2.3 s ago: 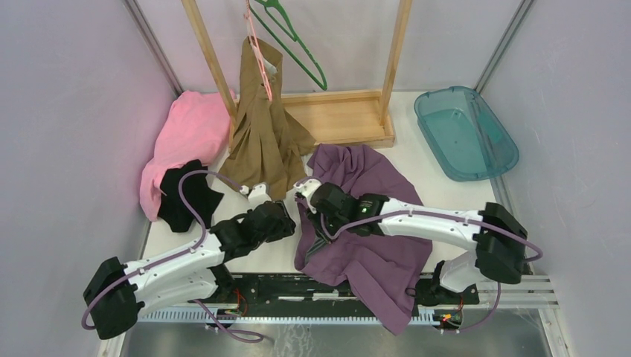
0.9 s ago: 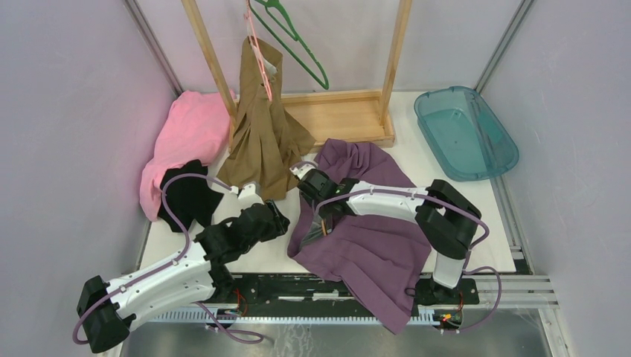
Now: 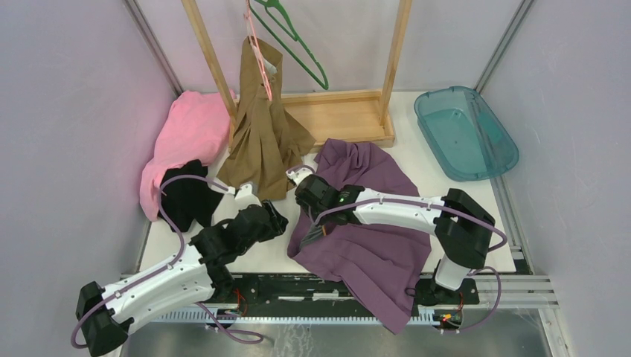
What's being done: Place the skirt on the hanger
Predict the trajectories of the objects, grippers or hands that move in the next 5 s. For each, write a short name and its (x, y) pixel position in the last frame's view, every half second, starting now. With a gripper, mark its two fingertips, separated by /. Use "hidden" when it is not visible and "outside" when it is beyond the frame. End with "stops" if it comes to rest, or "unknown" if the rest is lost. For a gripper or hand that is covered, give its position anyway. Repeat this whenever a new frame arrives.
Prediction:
orange hanger: (324, 228) (324, 227) (324, 227) (324, 227) (324, 227) (338, 232) (342, 233) (347, 236) (349, 243) (347, 253) (345, 263)
robot's left gripper: (274, 224)/(286, 220) (272, 224)/(284, 220) (272, 225)/(283, 221) (272, 224)/(283, 221) (271, 225)/(283, 221) (276, 199)/(298, 192) (297, 197)/(318, 195) (283, 193)/(306, 187) (286, 182)/(307, 175) (288, 179)/(310, 170) (298, 176)/(298, 176)
robot's right gripper: (313, 216)/(319, 212) (314, 218)/(321, 214) (319, 213)/(326, 209) (320, 215)/(326, 211) (323, 213)/(323, 213) (335, 222)/(335, 222) (337, 228)/(337, 228) (345, 233)/(345, 233) (349, 239)/(349, 239) (347, 255)/(347, 255) (347, 264)/(347, 264)

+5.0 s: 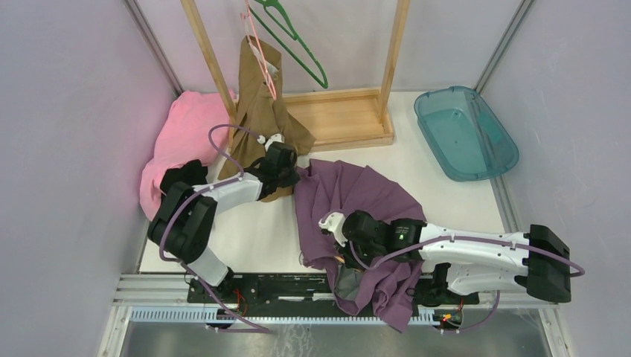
purple skirt: (361, 234) (354, 230) (350, 228) (344, 234) (341, 237) (345, 232) (354, 219) (368, 193) (378, 167) (375, 113) (374, 86)
orange hanger: (345, 263) (337, 262) (328, 263) (316, 267) (312, 251) (320, 223) (338, 185) (358, 138) (368, 100) (377, 44) (385, 16)
robot's left gripper: (297, 176)/(297, 176) (284, 163)/(284, 163) (281, 157)/(282, 156) (271, 155)/(279, 151) (262, 154)/(271, 150) (252, 155)/(261, 151) (251, 155)/(259, 151) (250, 155)/(258, 151) stops
robot's right gripper: (347, 264)/(347, 264) (347, 268)/(347, 268) (343, 273)/(343, 273) (333, 279)/(333, 279) (328, 265)/(328, 265) (336, 242)/(336, 242) (351, 205)/(351, 205) (378, 161)/(378, 161) (383, 121)/(383, 121) (386, 65)/(386, 65) (390, 25)/(390, 25)

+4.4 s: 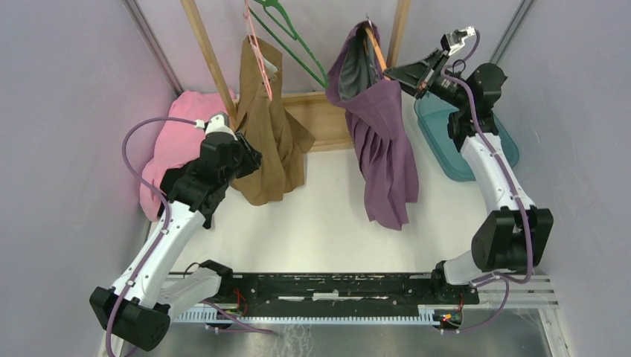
purple skirt: (376, 116) (374, 89) (367, 75) (354, 73) (343, 71) stops
orange hanger: (376, 47) (384, 20) (379, 1) (363, 2) (350, 3) stops
robot's left gripper: (251, 158)/(259, 154) (250, 159)/(258, 156) (250, 160)/(257, 157) (248, 159)/(256, 156) (248, 159)/(256, 156) (246, 159)/(254, 156) (244, 161)/(252, 158) (227, 159)/(254, 148) (249, 178)/(273, 171) (233, 173)/(258, 165) (222, 184)/(248, 180)
robot's right gripper: (386, 71)/(386, 71) (390, 30)/(390, 30) (378, 7)/(378, 7) (351, 11)/(351, 11) (343, 14)/(343, 14) (340, 35)/(339, 39) (363, 52)/(368, 57) (392, 116)/(416, 113) (392, 175)/(416, 172) (415, 164)/(446, 166) (425, 178)/(453, 185)

